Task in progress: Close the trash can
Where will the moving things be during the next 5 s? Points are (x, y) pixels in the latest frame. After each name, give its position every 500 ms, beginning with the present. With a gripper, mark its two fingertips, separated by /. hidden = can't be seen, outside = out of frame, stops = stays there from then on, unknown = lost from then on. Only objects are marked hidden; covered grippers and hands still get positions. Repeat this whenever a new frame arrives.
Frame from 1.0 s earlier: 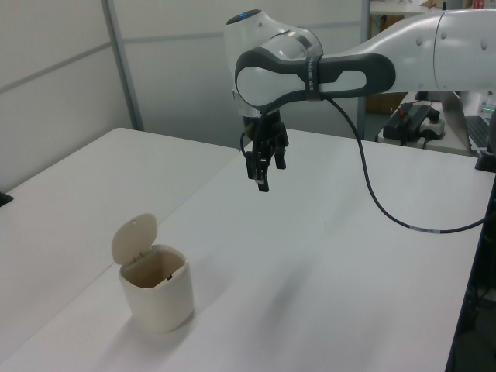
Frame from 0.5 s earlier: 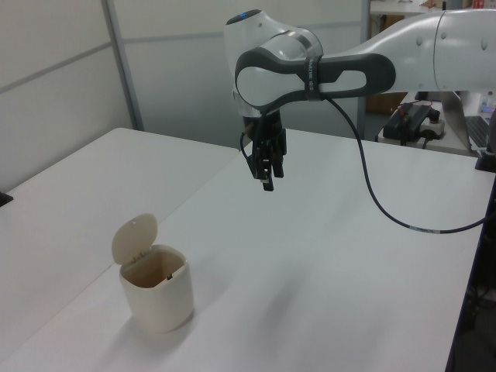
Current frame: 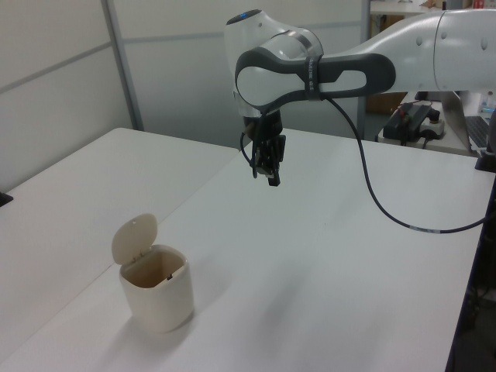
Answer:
cream trash can lid: (135, 239) (135, 239) (135, 239) (137, 241) (145, 251) (151, 262) (153, 266) stops
gripper: (276, 185)/(275, 186) (233, 174)/(232, 174) (150, 182)/(149, 182) (122, 214)/(122, 214) (144, 250)/(144, 250) (176, 270)/(176, 270) (176, 271)/(176, 271) (177, 272)/(176, 272) (177, 232)/(177, 233) (232, 175)/(222, 184) (267, 155)/(247, 174)

